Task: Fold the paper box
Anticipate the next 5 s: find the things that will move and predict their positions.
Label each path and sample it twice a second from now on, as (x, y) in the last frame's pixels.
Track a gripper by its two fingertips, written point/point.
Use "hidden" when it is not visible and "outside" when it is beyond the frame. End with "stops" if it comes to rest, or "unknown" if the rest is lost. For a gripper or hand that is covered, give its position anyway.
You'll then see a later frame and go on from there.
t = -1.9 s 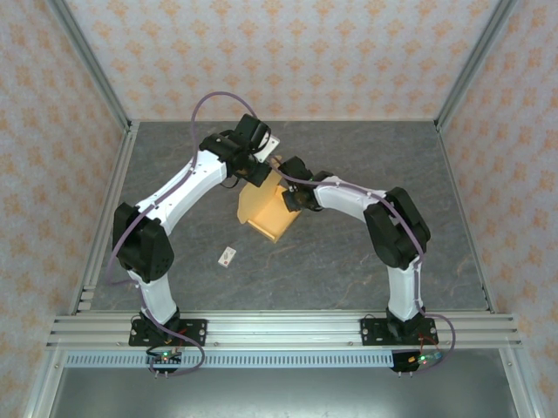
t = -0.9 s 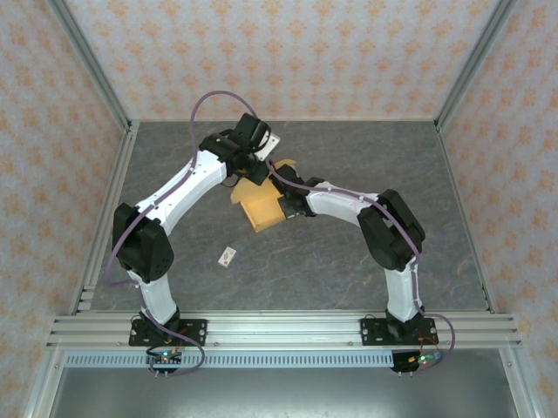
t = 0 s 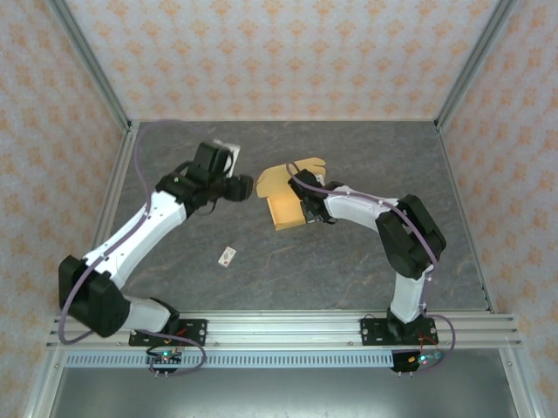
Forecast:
robot's left gripper: (226, 178)/(247, 183) (209, 245)/(231, 248) (218, 253)/(237, 256) (224, 255)/(236, 257) (252, 237)/(255, 237) (289, 204)/(293, 204) (291, 208)/(294, 208) (285, 204)/(295, 205) (288, 206)/(298, 207) (260, 203)/(274, 205) (238, 187)/(257, 189)

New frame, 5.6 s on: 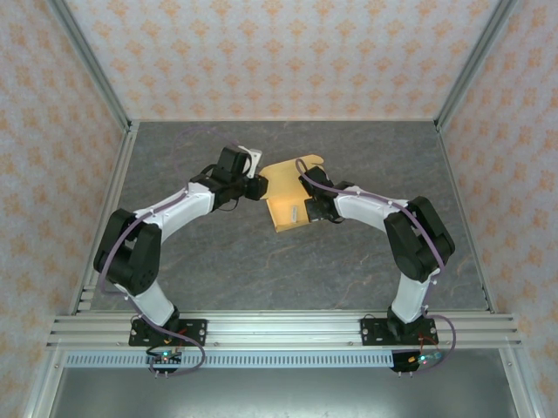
robot's left gripper: (258, 183)/(264, 184) (264, 182)/(265, 182) (266, 183)/(267, 183) (268, 186)/(268, 186) (268, 187)/(268, 187) stops
robot's right gripper: (322, 209)/(322, 209) (322, 209)/(322, 209) (322, 208)/(322, 208) (320, 209)/(321, 209) (320, 207)/(323, 207) (319, 207)/(327, 206) (317, 201)/(331, 200) (333, 182)/(349, 182) (331, 176)/(344, 171) (321, 172)/(329, 165) (321, 173)/(323, 171)

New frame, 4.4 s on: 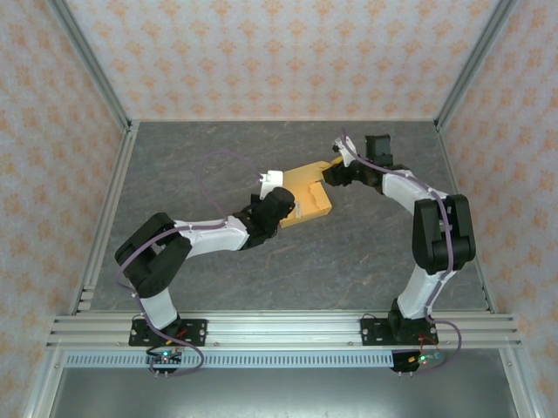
robot's right gripper: (322, 172)/(332, 164) (321, 173)/(325, 169) (319, 175)/(319, 175) (323, 179)/(323, 179) (323, 183)/(323, 183) (332, 181)/(347, 179) (330, 175)/(343, 180) (324, 190)/(331, 194) (321, 194)/(325, 195) (319, 196)/(323, 197) (316, 197)/(319, 197)

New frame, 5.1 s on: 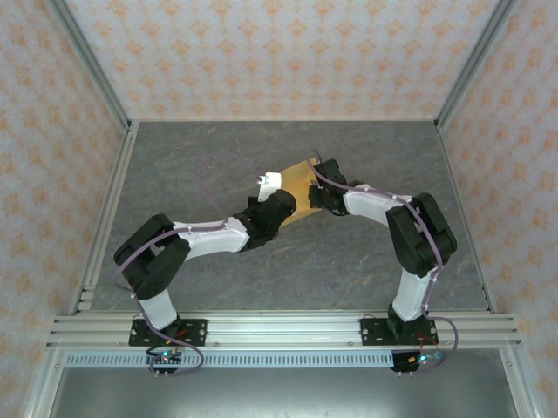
robot's right gripper: (316, 198)/(319, 198) (318, 197)/(319, 197) (315, 198)/(317, 198) (314, 202)/(320, 202) (317, 200)/(328, 202) (315, 200)/(319, 200) (314, 198)/(315, 198) (315, 197)/(322, 197) (311, 196)/(327, 196) (310, 186)/(317, 186) (310, 188)/(310, 188)

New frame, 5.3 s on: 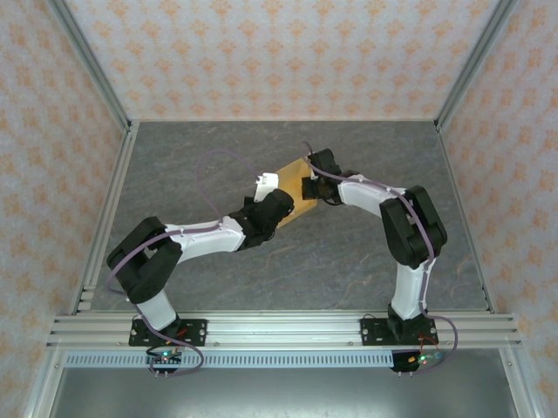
robot's right gripper: (309, 189)/(310, 189) (311, 193)/(320, 192) (325, 188)/(334, 191) (320, 193)/(324, 196) (329, 188)/(335, 193) (326, 190)/(330, 193) (320, 192)/(324, 195) (317, 194)/(322, 197) (316, 194)/(320, 197) (314, 196)/(319, 199) (312, 198)/(317, 201)

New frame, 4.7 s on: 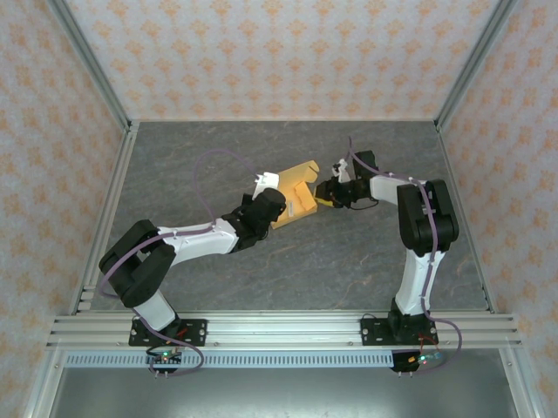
robot's right gripper: (313, 197)/(318, 200) (311, 196)/(316, 200) (310, 196)/(313, 198) (308, 197)/(309, 199) (304, 197)/(305, 198) (305, 197)/(305, 197) (311, 196)/(311, 196) (311, 197)/(311, 197) (313, 190)/(319, 190) (325, 196)/(330, 198) (322, 198)/(325, 200)

